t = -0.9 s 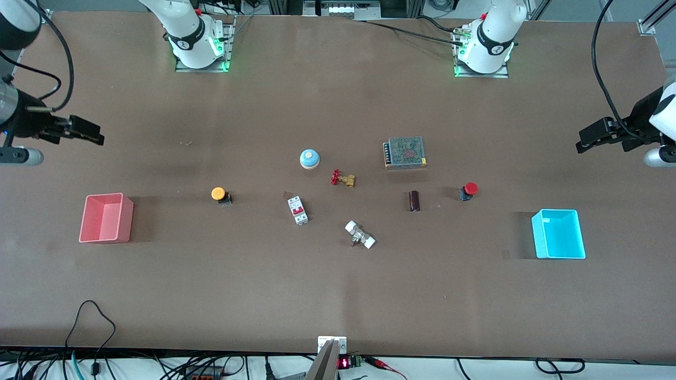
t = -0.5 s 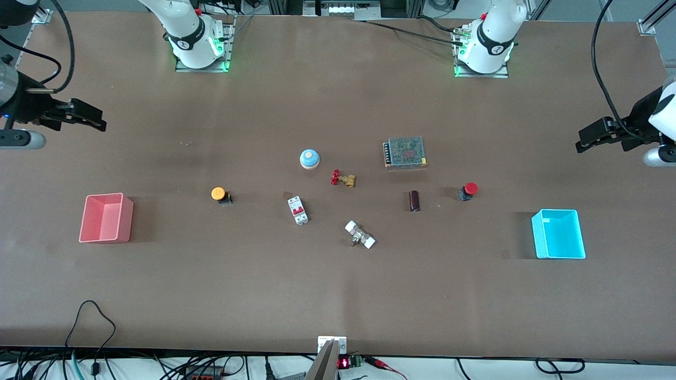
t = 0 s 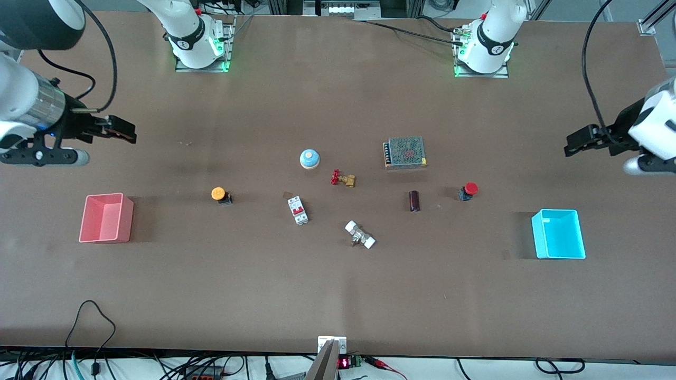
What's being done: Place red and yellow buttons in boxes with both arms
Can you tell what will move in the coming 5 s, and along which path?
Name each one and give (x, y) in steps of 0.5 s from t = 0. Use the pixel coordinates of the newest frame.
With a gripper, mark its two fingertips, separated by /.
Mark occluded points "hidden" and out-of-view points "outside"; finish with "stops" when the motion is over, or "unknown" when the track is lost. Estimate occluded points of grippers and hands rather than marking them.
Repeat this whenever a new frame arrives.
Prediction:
yellow push button: (221, 195) (221, 195) (221, 195) (221, 195) (221, 195) (221, 195) (221, 195) (220, 198) (174, 197) (122, 197) (102, 202)
red push button: (468, 191) (468, 191) (468, 191) (468, 191) (468, 191) (468, 191) (467, 192) (466, 193) (500, 200) (550, 209) (569, 219)
robot's left gripper: (567, 153)/(608, 152) (511, 187)/(546, 190) (489, 196)/(522, 199) (473, 190)/(502, 191) (460, 190)/(488, 188) (456, 190)/(482, 187) (458, 189)/(475, 187) (460, 189)/(469, 188) (487, 197)/(497, 196) (552, 204)/(563, 204) (561, 219)/(572, 219)
robot's right gripper: (93, 140)/(132, 140) (120, 161)/(157, 160) (164, 181)/(197, 180) (180, 186)/(210, 186) (190, 194)/(219, 195) (204, 196)/(231, 195) (209, 197)/(230, 197) (214, 201)/(225, 201) (177, 203)/(189, 202) (106, 200)/(120, 198) (92, 207)/(104, 207)

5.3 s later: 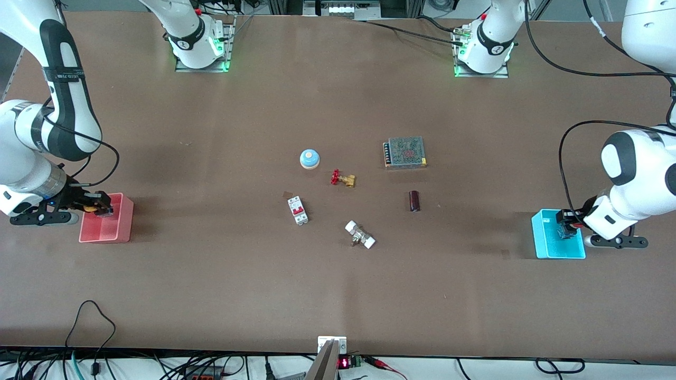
robot's left gripper: (562, 223)/(573, 223) (554, 222)/(565, 223) (554, 221)/(564, 221) (550, 224)/(572, 226) (553, 227)/(583, 229) (553, 213)/(588, 216) (548, 186)/(587, 185) (555, 174)/(595, 172) (553, 164)/(593, 163) (558, 163)/(598, 161) (566, 153)/(608, 152)
robot's right gripper: (90, 210)/(103, 210) (87, 212)/(99, 211) (89, 216)/(102, 215) (93, 217)/(105, 217) (96, 218)/(108, 217) (99, 218)/(111, 217) (98, 218)/(113, 218) (93, 218)/(116, 218) (88, 220)/(114, 219) (74, 205)/(105, 203) (101, 167)/(137, 163)

